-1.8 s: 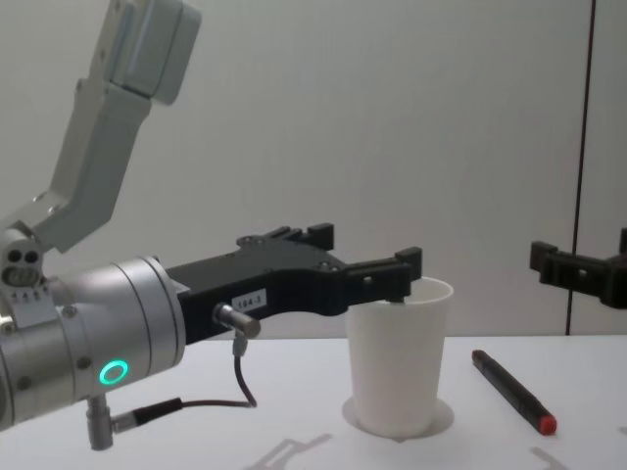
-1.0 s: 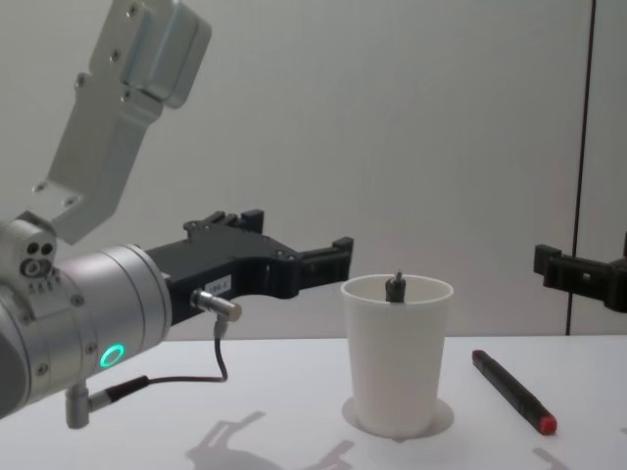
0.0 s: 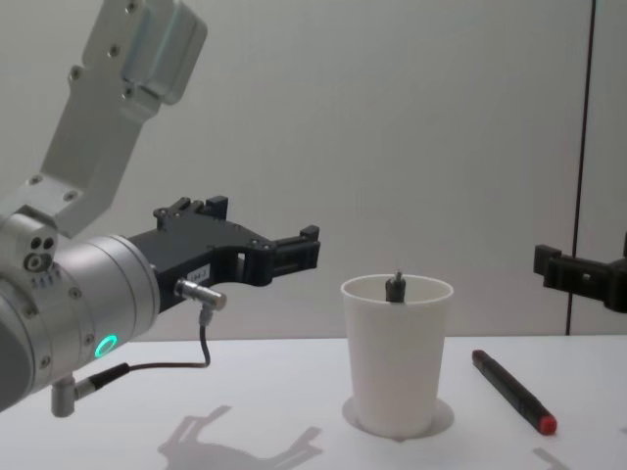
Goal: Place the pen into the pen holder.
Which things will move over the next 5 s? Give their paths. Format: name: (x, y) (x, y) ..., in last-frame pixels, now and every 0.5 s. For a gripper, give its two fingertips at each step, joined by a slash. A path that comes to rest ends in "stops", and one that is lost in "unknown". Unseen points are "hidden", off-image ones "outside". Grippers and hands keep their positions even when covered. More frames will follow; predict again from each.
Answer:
right gripper: (542, 259)/(625, 246) (557, 259)/(625, 247) (567, 262)/(625, 251) (571, 267)/(625, 259) (550, 286)/(622, 279) (530, 305)/(617, 300) (510, 313)/(596, 306) (493, 321)/(577, 313) (481, 335)/(564, 325) (474, 350)/(556, 337) (470, 370)/(551, 356)

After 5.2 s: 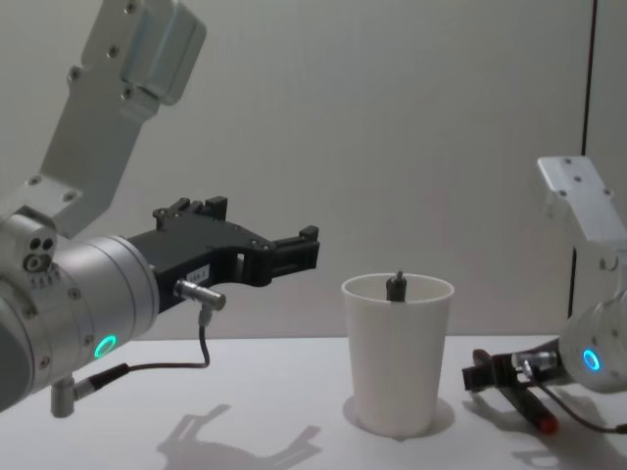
right gripper: (469, 379)/(550, 364) (463, 385)/(544, 370) (462, 382)/(543, 367) (461, 378)/(542, 364) (459, 375)/(541, 360) (461, 373)/(542, 359) (461, 377)/(542, 363) (461, 380)/(543, 365) (460, 382)/(542, 367) (461, 385)/(544, 370) (478, 384)/(530, 374)

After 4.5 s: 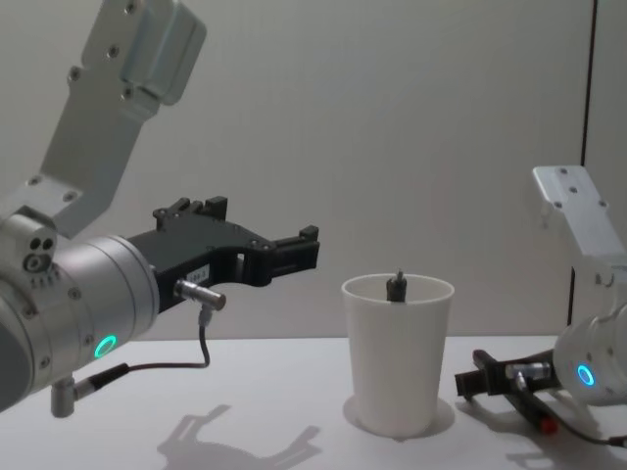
black marker pen with red ends: (512, 391) (513, 391) (514, 392) (512, 385) (509, 351) (513, 280) (520, 197) (490, 176) (452, 184) (424, 190) (408, 195)
right gripper: (461, 385)/(544, 370) (478, 384)/(530, 374) (495, 383)/(515, 377) (493, 377)/(514, 371) (491, 347)/(513, 341) (497, 279)/(519, 273) (506, 197)/(530, 189) (479, 176)/(501, 168) (440, 185)/(462, 176) (413, 192)/(435, 182) (397, 194)/(419, 185)

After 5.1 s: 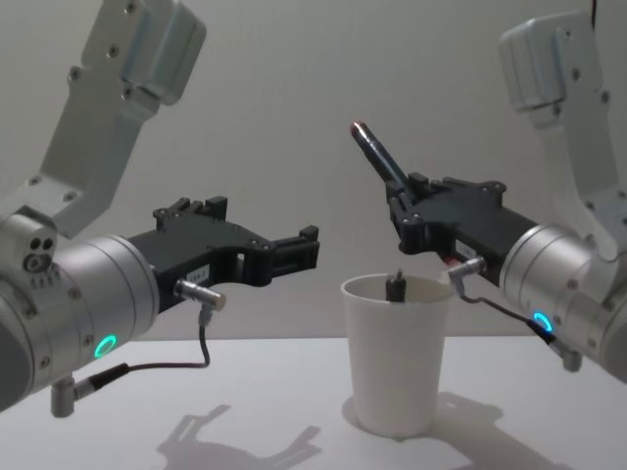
black marker pen with red ends: (405, 196) (395, 244) (386, 292) (379, 315) stops
right gripper: (394, 195)/(416, 186) (384, 201)/(412, 189) (374, 207)/(408, 193) (355, 215)/(422, 189) (363, 206)/(446, 178) (436, 159)/(524, 144) (492, 155)/(583, 146) (520, 201)/(611, 190) (539, 249)/(625, 236) (542, 259)/(625, 246) (542, 259)/(625, 246)

